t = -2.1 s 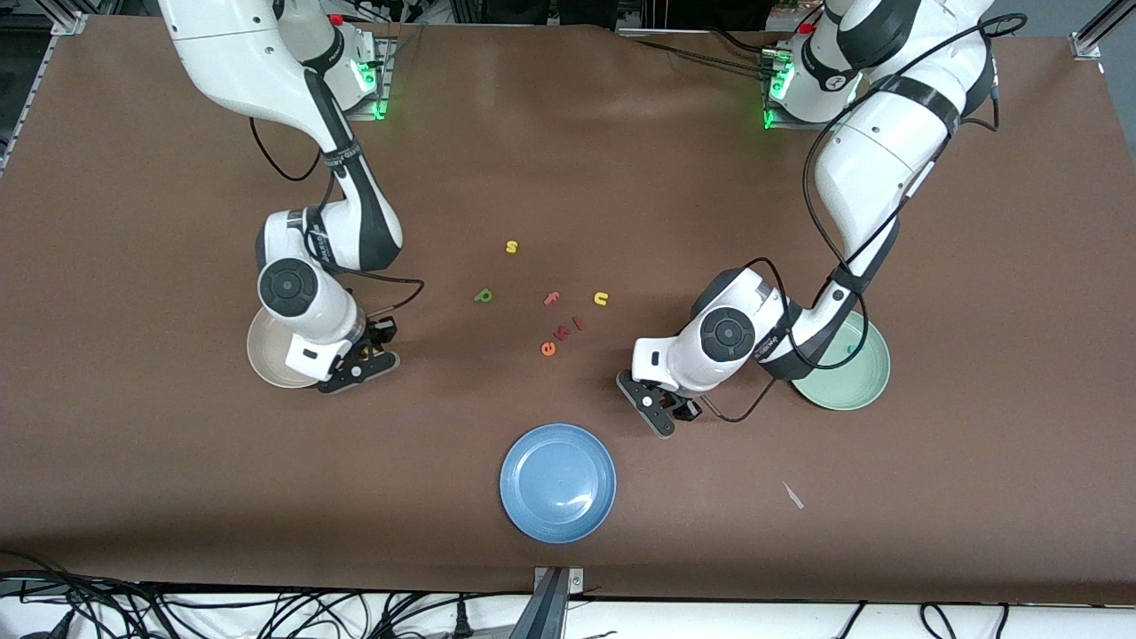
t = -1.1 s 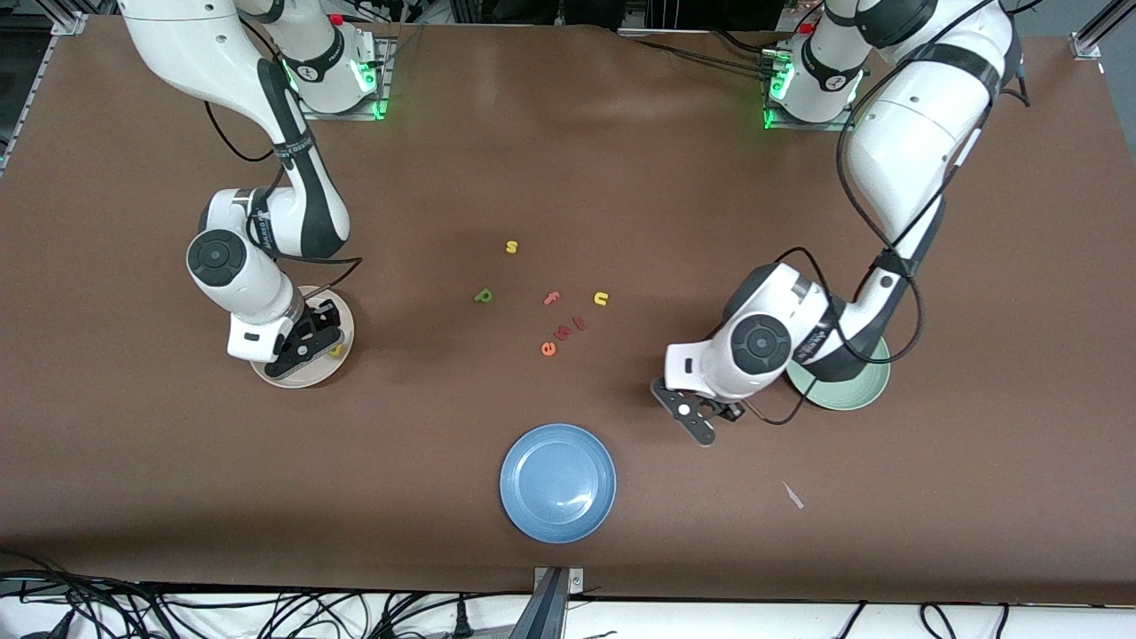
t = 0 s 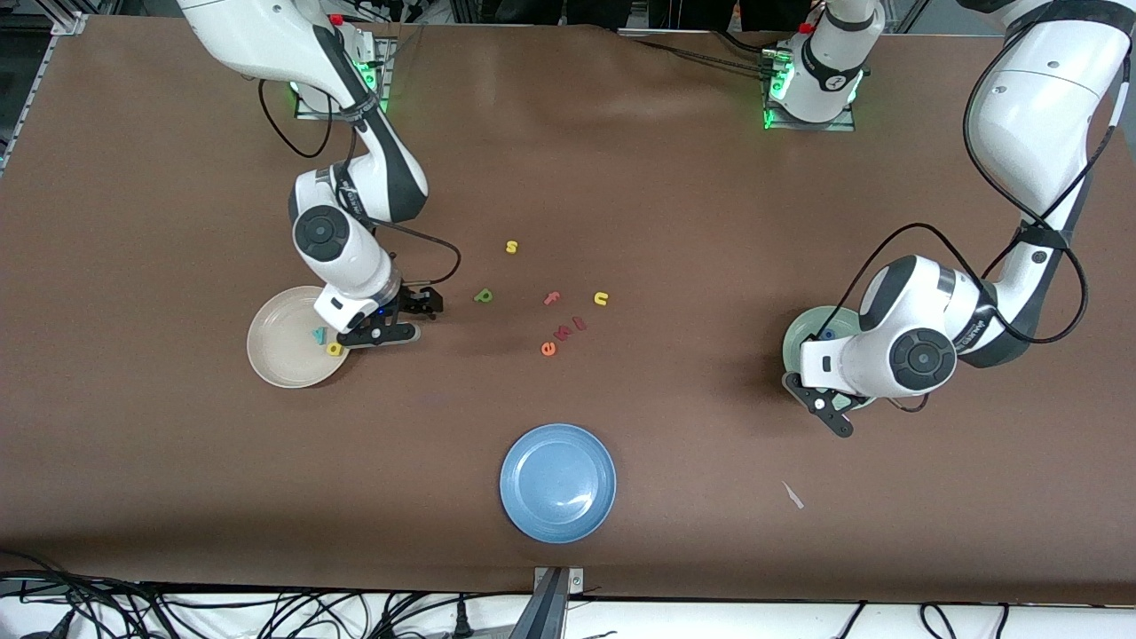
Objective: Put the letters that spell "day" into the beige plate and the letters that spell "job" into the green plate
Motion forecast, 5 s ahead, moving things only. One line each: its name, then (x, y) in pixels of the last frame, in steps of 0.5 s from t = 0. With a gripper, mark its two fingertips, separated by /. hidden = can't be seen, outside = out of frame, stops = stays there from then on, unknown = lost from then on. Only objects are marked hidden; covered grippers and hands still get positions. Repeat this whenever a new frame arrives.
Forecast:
robot's left gripper: (811, 364)/(822, 374) (806, 360)/(815, 370) (803, 354)/(812, 364) (805, 351)/(813, 361) (806, 345)/(828, 369) (804, 332)/(841, 368) (829, 296)/(872, 335) (857, 278)/(905, 318) (867, 258)/(918, 300) (889, 249)/(948, 285) (897, 255)/(965, 279)
robot's right gripper: (383, 321)/(429, 316) (421, 303)/(466, 309) (453, 287)/(493, 303) (463, 280)/(501, 299) (467, 283)/(500, 301) (471, 286)/(496, 300) (474, 290)/(494, 301) (475, 292)/(492, 302) stops

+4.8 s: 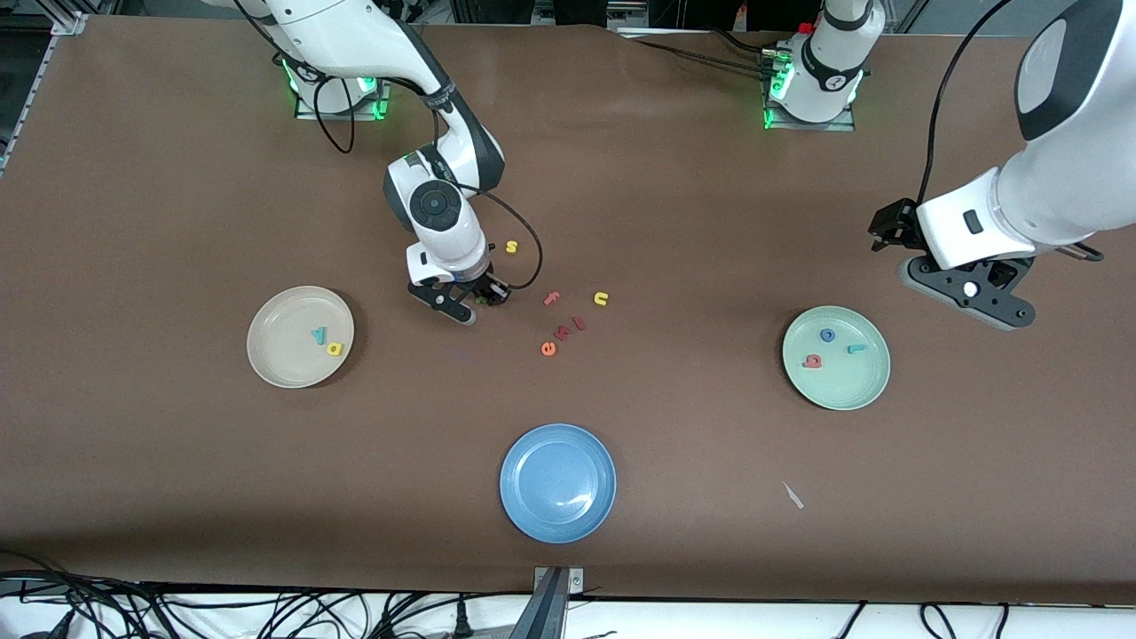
green letter d: hidden hidden (414, 321) hidden hidden (327, 330) (330, 328) hidden hidden hidden hidden
robot's left gripper: (880, 245)/(944, 275) (931, 257)/(1006, 277) (945, 251)/(1015, 259) (931, 229)/(999, 233) (923, 224)/(994, 227) (921, 223)/(992, 227) (918, 218)/(988, 222) (907, 214)/(978, 219) stops
robot's right gripper: (479, 296)/(490, 302) (472, 304)/(484, 309) (426, 314)/(440, 317) (374, 319)/(389, 319) (335, 327)/(351, 324) (297, 333)/(315, 329) (302, 335)/(341, 324) (314, 334)/(362, 323) (339, 324)/(389, 317) (351, 307)/(403, 304) (351, 288)/(406, 286)

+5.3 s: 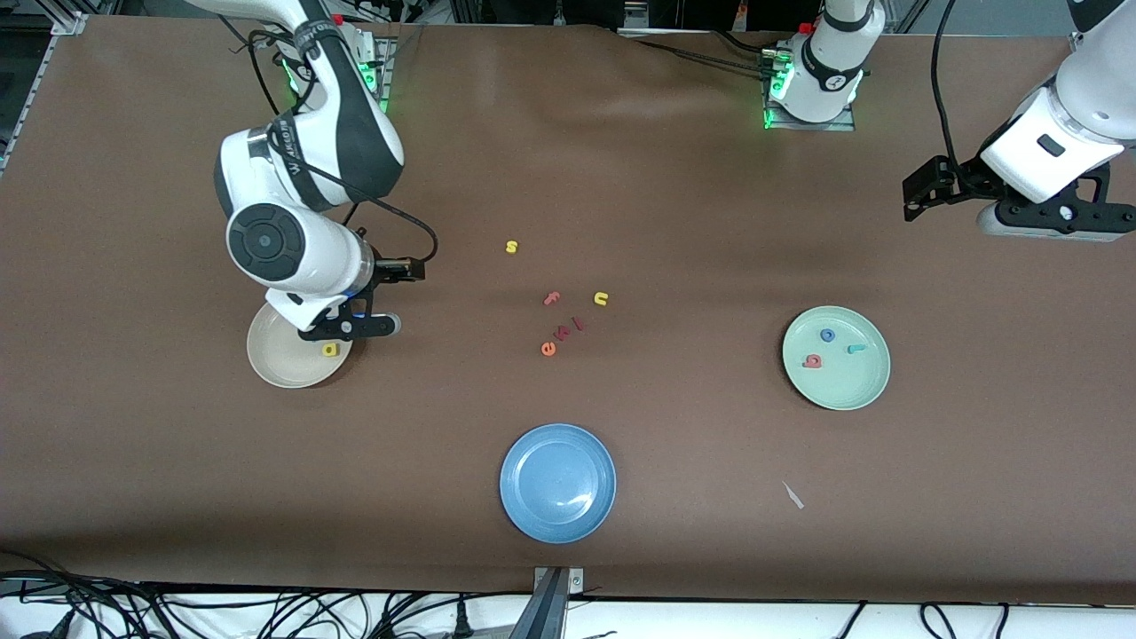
robot's right gripper: (353, 279)/(408, 276) (319, 287)/(376, 282) (269, 288)/(328, 283) (217, 252)/(281, 252) (175, 235)/(243, 238) (137, 208)/(210, 213) (130, 197)/(202, 203) (116, 196)/(186, 205) (96, 200)/(166, 204) (96, 211)/(166, 213) (100, 212)/(169, 215)

